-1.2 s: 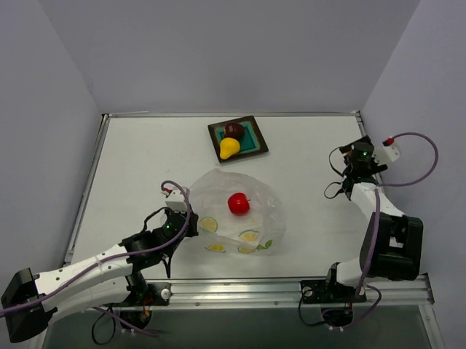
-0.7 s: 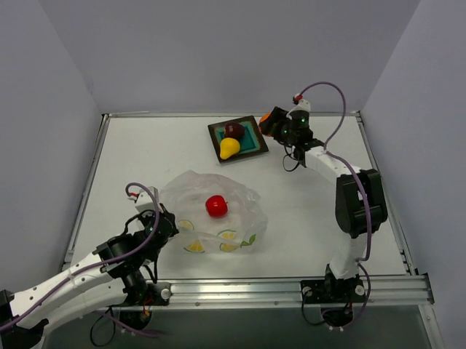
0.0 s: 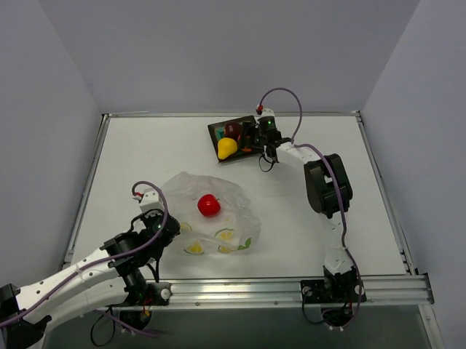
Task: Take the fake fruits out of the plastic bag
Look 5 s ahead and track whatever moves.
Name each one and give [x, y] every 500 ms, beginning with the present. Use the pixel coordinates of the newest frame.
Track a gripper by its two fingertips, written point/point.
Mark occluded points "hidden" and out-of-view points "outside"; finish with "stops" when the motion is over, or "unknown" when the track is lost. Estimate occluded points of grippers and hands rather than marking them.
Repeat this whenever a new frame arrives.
orange persimmon: [247, 142] [250, 137] [250, 136] [250, 136] [250, 136] [250, 136] [250, 136] [250, 136] [250, 136] [249, 135] [247, 130]
bright red apple: [208, 205] [213, 201] [225, 197] [230, 197] hidden hidden hidden [230, 179] [264, 142] [257, 144] [255, 143]
clear plastic bag with lemon print: [209, 214] [216, 211] [227, 209] [230, 210] [235, 211] [237, 211] [235, 211] [222, 213] [214, 214] [212, 214] [216, 213]
robot's left gripper: [172, 218]/[172, 218] [178, 216]/[178, 216] [191, 216]/[191, 216] [197, 217]/[197, 217] [205, 226]/[205, 226] [208, 228]/[208, 228] [206, 225]/[206, 225] [189, 223]/[189, 223] [181, 226]/[181, 226] [178, 227]/[178, 227] [184, 226]/[184, 226]
robot's right gripper: [239, 142]/[255, 144] [240, 139]/[260, 141] [262, 134]/[263, 134] [202, 229]/[203, 228] [222, 198]/[238, 195] [223, 198]/[245, 194] [213, 204]/[230, 199] [217, 182]/[233, 174] [249, 143]/[266, 144] [247, 144]/[262, 145] [245, 144]/[260, 145]

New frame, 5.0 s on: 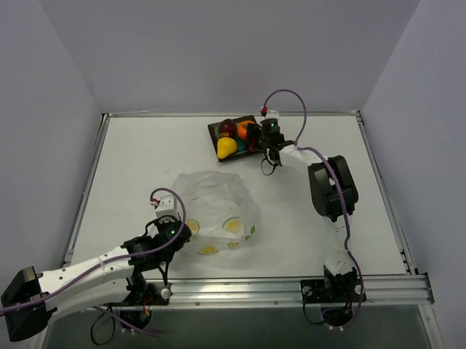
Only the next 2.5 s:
clear plastic bag with lemon print: [216, 213] [222, 212] [241, 208] [250, 207] [244, 207] [243, 207]
robot's left gripper: [183, 226]/[183, 226] [188, 226]/[188, 226] [209, 219]/[209, 219] [211, 212]/[230, 214] [181, 184]/[206, 187] [124, 188]/[153, 188]
robot's right gripper: [245, 143]/[260, 145] [242, 148]/[262, 149] [262, 144]/[284, 148] [299, 166]/[320, 176] [326, 163]/[347, 175] [359, 171]/[379, 187]

